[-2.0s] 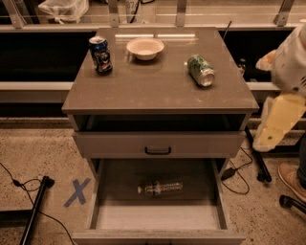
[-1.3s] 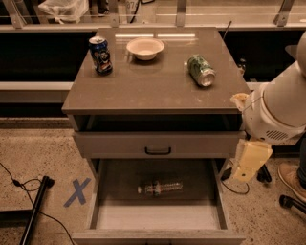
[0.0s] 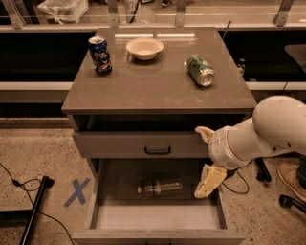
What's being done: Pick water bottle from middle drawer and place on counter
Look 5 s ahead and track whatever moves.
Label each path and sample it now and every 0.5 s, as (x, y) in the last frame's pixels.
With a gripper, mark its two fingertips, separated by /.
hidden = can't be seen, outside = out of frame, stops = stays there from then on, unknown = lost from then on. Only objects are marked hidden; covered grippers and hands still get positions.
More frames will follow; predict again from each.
robot gripper: (196, 129)/(197, 196) (193, 131)/(196, 197) (188, 140)/(193, 202) (184, 147)/(191, 206) (182, 150)/(190, 208) (179, 153)/(187, 211) (175, 160)/(183, 217) (170, 167)/(178, 222) (167, 169)/(174, 222) (166, 168)/(170, 219) (166, 167)/(169, 215)

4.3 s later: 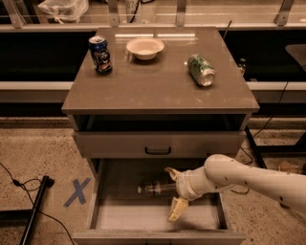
clear plastic water bottle: (161, 188) (161, 188) (161, 188) (160, 188) (159, 189) (159, 191) (158, 193) (163, 192) (172, 177) (171, 143) (171, 109)
robot gripper: (165, 169)/(170, 221) (166, 168)/(169, 216) (165, 168)/(167, 213) (164, 172)/(165, 209) (162, 182)/(162, 201) (161, 183)/(162, 200) (160, 185)/(162, 202) (164, 180)/(169, 201) (175, 164)/(180, 187) (175, 129)/(182, 153) (175, 95)/(183, 118)

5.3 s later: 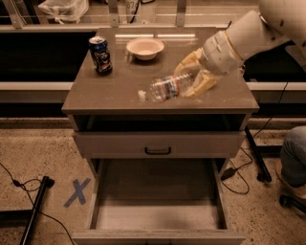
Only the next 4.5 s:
clear plastic water bottle: (170, 87) (158, 74) (145, 71) (135, 73) (131, 77) (130, 77) (136, 83) (143, 90) (146, 94) (143, 92)
robot gripper: (175, 72)/(184, 96) (164, 60)/(172, 84) (152, 57)/(159, 80) (142, 60)/(149, 82) (138, 65)/(144, 86) (137, 65)/(142, 86) (137, 55)/(148, 93) (136, 46)/(154, 100) (134, 46)/(153, 100) (136, 44)/(153, 99)

